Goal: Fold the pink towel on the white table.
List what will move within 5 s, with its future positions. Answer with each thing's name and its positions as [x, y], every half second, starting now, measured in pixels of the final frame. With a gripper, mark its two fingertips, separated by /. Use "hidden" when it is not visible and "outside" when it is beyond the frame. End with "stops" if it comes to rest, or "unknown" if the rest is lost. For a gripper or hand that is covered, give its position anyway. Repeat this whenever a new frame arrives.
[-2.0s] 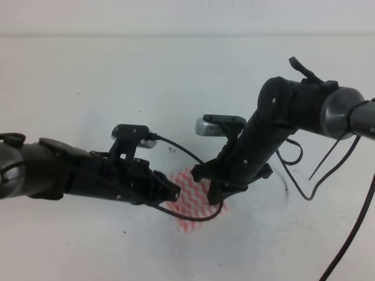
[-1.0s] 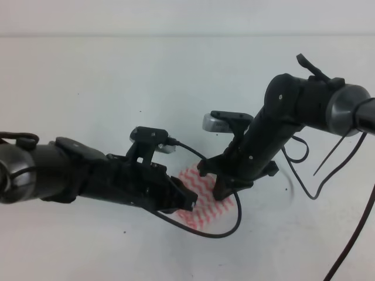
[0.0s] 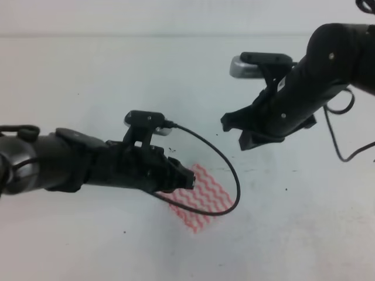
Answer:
pink and white zigzag towel: [195, 198] [195, 198] [195, 198] [195, 198] [200, 200] [202, 203] stops
robot's left gripper: [192, 175]/[192, 175] [195, 171]/[195, 171] [200, 171]/[200, 171] [205, 174]/[205, 174] [215, 183]/[215, 183] [225, 183]/[225, 183] [218, 180]/[218, 180] [219, 181]/[219, 181] [225, 184]/[225, 184] [231, 182]/[231, 183] [215, 200]/[215, 200]
robot's right gripper: [240, 146]/[240, 146] [253, 127]/[253, 127] [255, 125]/[255, 125] [256, 125]/[256, 125] [256, 126]/[257, 126] [257, 127]/[257, 127] [257, 127]/[257, 127] [257, 128]/[257, 128] [257, 128]/[257, 128] [257, 127]/[257, 127] [257, 125]/[257, 125]

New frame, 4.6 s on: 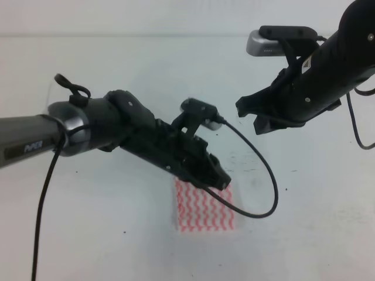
robot's left gripper: [228, 187]/[228, 187] [215, 194]/[215, 194] [193, 124]/[194, 124] [84, 138]/[84, 138] [17, 226]/[17, 226] [23, 243]/[23, 243] stops
robot's right gripper: [257, 127]/[257, 127] [257, 123]/[257, 123] [297, 96]/[297, 96] outside outside outside outside outside outside outside outside

